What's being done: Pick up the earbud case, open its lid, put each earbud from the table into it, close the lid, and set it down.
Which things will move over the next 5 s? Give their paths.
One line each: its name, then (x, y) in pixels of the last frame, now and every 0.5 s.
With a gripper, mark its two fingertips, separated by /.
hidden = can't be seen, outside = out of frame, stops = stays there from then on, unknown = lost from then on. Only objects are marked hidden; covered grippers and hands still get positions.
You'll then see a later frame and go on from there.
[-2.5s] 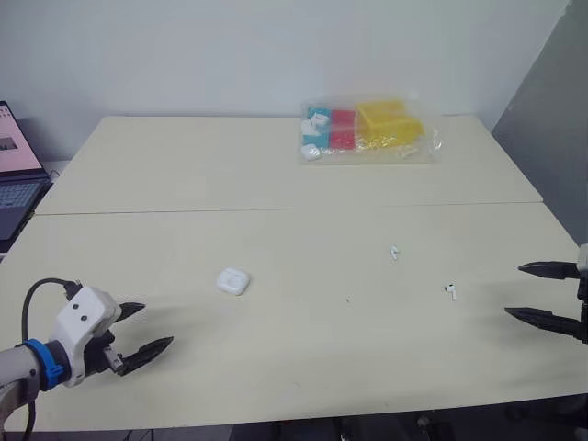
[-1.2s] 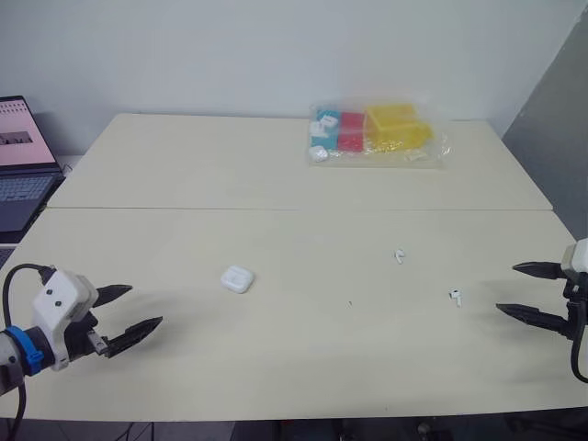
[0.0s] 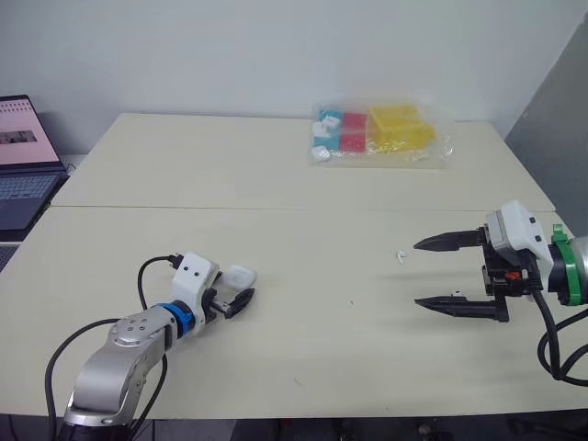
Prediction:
white earbud case: (237, 278) (239, 276) (300, 296) (345, 278) (343, 279) (343, 277) (352, 275) (369, 272) (366, 275) (361, 277) (356, 272)
left gripper: (224, 273)/(254, 289) (226, 270)/(252, 282) (292, 283)/(309, 311) (345, 259)/(351, 298) (343, 260)/(348, 299) (341, 258)/(348, 297) (332, 261)/(341, 302) (321, 266)/(331, 310) (344, 255)/(356, 297) (345, 257)/(356, 295) (344, 258)/(354, 286)
right gripper: (413, 246)/(414, 300) (401, 243)/(405, 300) (401, 243)/(395, 291) (359, 263)/(343, 285) (351, 271)/(337, 290) (350, 279)/(338, 292) (359, 276)/(349, 289) (375, 268)/(369, 285) (371, 266)/(370, 285) (368, 266)/(366, 289) (367, 253)/(364, 289)

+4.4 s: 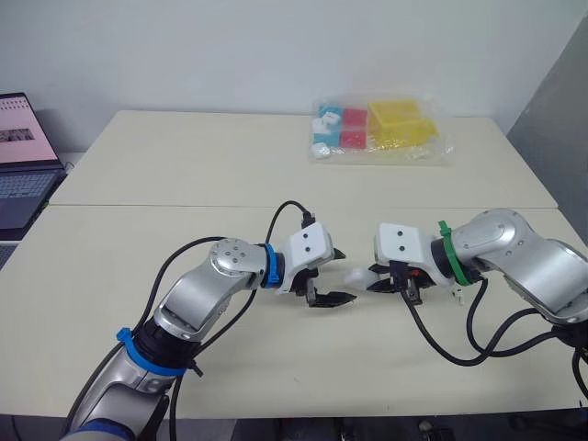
white earbud case: (362, 278) (357, 273) (352, 267) (349, 264) (351, 277) (341, 274) (341, 274) (341, 275) (341, 279) (341, 284) (341, 287)
white earbud with black spot: (457, 296) (457, 296) (457, 296) (457, 296) (457, 296) (457, 296) hidden (457, 296) (462, 304) (468, 314) (473, 321)
left gripper: (345, 256)/(356, 297) (344, 258)/(354, 288) (343, 260)/(352, 279) (344, 261)/(351, 273) (344, 276)/(352, 289) (334, 276)/(342, 289) (334, 276)/(342, 289) (334, 276)/(342, 290) (334, 280)/(341, 294) (334, 284)/(341, 298) (334, 288)/(341, 302)
right gripper: (368, 268)/(367, 289) (367, 256)/(365, 289) (366, 243)/(363, 289) (362, 230)/(356, 283) (360, 214)/(350, 264) (437, 223)/(414, 259) (468, 265)/(439, 280) (456, 286)/(438, 292) (456, 297)/(447, 304) (461, 308)/(459, 318) (460, 310)/(466, 329)

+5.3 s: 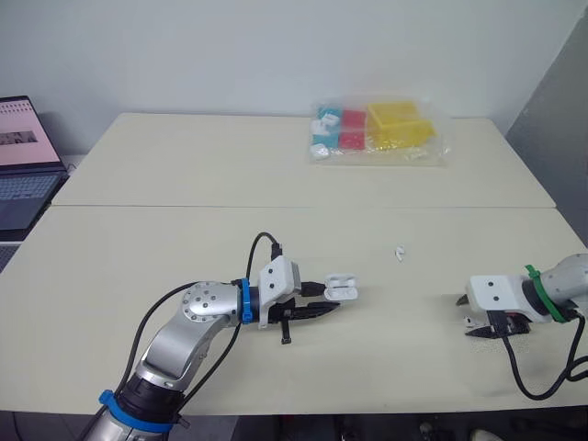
white earbud case: (341, 289) (346, 290) (347, 288) (348, 286) (350, 269) (354, 242) (355, 238) (355, 241) (354, 241) (336, 239) (333, 241)
white earbud with black spot: (473, 322) (473, 322) (468, 316) (463, 309) (429, 275) (375, 223) (365, 226) (364, 236) (364, 240) (346, 240) (343, 242)
left gripper: (334, 289)/(341, 303) (338, 290)/(345, 305) (339, 289)/(347, 303) (340, 288)/(348, 301) (343, 271)/(352, 283) (347, 244)/(357, 255) (348, 241)/(358, 251) (348, 245)/(359, 255) (347, 244)/(357, 256) (330, 242)/(340, 253) (327, 244)/(337, 255)
right gripper: (456, 304)/(465, 333) (469, 299)/(471, 335) (464, 299)/(465, 325) (459, 299)/(459, 315) (426, 268)/(423, 279) (376, 215)/(368, 226) (367, 218)/(359, 228) (367, 227)/(359, 238) (373, 226)/(354, 253) (406, 233)/(382, 257) (411, 247)/(392, 264)

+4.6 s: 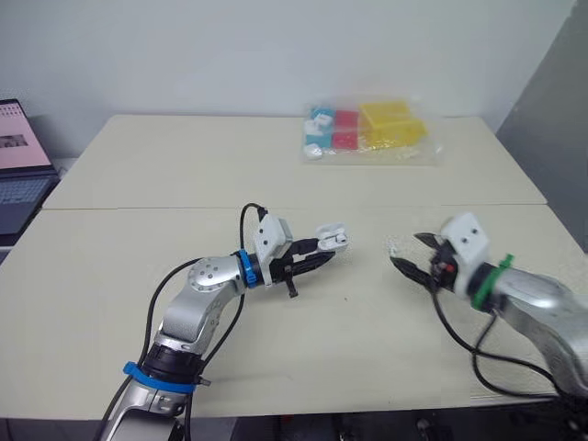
white earbud case: (332, 239) (333, 242) (335, 244) (335, 251) (334, 261) (333, 270) (340, 273) (343, 274) (345, 275) (345, 265) (345, 255)
white earbud with black spot: (342, 240) (343, 243) (344, 246) (344, 253) (343, 262) (343, 272) (350, 274) (353, 275) (355, 276) (354, 266) (353, 255)
white earbud: (392, 251) hidden hidden hidden hidden (458, 324) (460, 326) (461, 326) (460, 324) (420, 288) (380, 252)
left gripper: (326, 242)/(335, 253) (327, 245)/(337, 256) (328, 248)/(338, 259) (328, 255)/(338, 266) (327, 264)/(337, 275) (326, 273)/(336, 285) (333, 276)/(343, 288) (336, 277)/(346, 289) (339, 278)/(349, 290) (339, 269)/(349, 280) (338, 260)/(348, 269)
right gripper: (414, 235)/(390, 257) (410, 251)/(392, 266) (405, 266)/(395, 275) (412, 280)/(410, 294) (426, 295)/(433, 321) (440, 309)/(456, 347) (448, 305)/(454, 341) (458, 308)/(461, 342) (458, 318)/(459, 329) (419, 282)/(418, 294) (380, 246)/(376, 260)

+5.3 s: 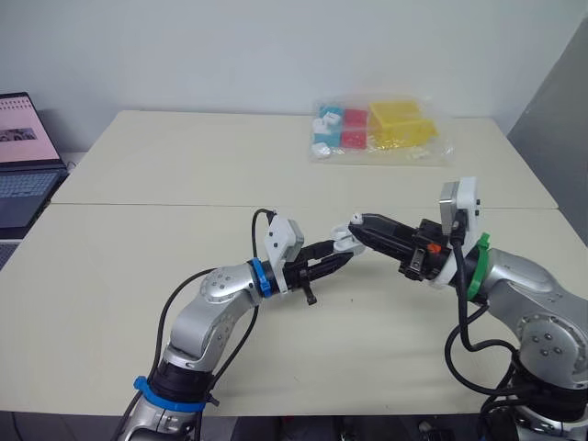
white earbud case: (349, 240) (349, 226) (348, 227) (349, 231) (349, 234) (349, 236) (348, 237) (350, 235) stops
white earbud: (356, 220) (341, 216) (343, 225) (343, 229) (343, 232) (342, 234) (341, 238) (344, 235) (348, 230) stops
left gripper: (343, 243)/(354, 254) (343, 231)/(354, 241) (343, 232)/(354, 243) stops
right gripper: (357, 215)/(348, 226) (343, 210)/(334, 220) (346, 220)/(336, 230) (346, 225)/(335, 234) (346, 227)/(335, 237) (345, 229)/(329, 243) (343, 230)/(318, 254) (353, 225)/(326, 256) (362, 211)/(335, 249) (363, 200)/(335, 241) (369, 202)/(340, 242)

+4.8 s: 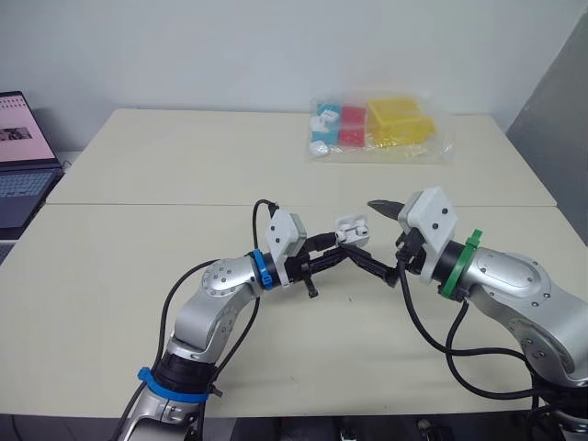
white earbud case: (352, 232) (352, 232) (355, 235) (360, 242) (365, 249) (368, 252) (368, 253) (369, 254) (369, 258) (364, 254) (356, 259)
white earbud with black spot: (362, 232) (363, 232) (365, 236) (370, 243) (376, 251) hidden hidden hidden hidden hidden hidden
white earbud: (348, 231) (348, 232) (350, 237) (355, 245) (360, 253) hidden hidden hidden hidden hidden hidden
left gripper: (345, 236)/(356, 246) (345, 237)/(356, 247) (347, 239)/(358, 250) (352, 245)/(362, 257) (356, 251)/(367, 264) (359, 253)/(369, 267) (360, 252)/(369, 266) (361, 250)/(370, 265) (362, 253)/(370, 267) (358, 251)/(366, 263) (352, 259)/(361, 269)
right gripper: (367, 203)/(339, 243) (372, 201)/(342, 241) (372, 203)/(347, 237) (368, 211)/(353, 234) (364, 220)/(359, 230) (363, 225)/(361, 231) (364, 228)/(362, 234) (364, 231)/(363, 237) (368, 237)/(366, 243) (379, 245)/(378, 250) (390, 260)/(389, 265)

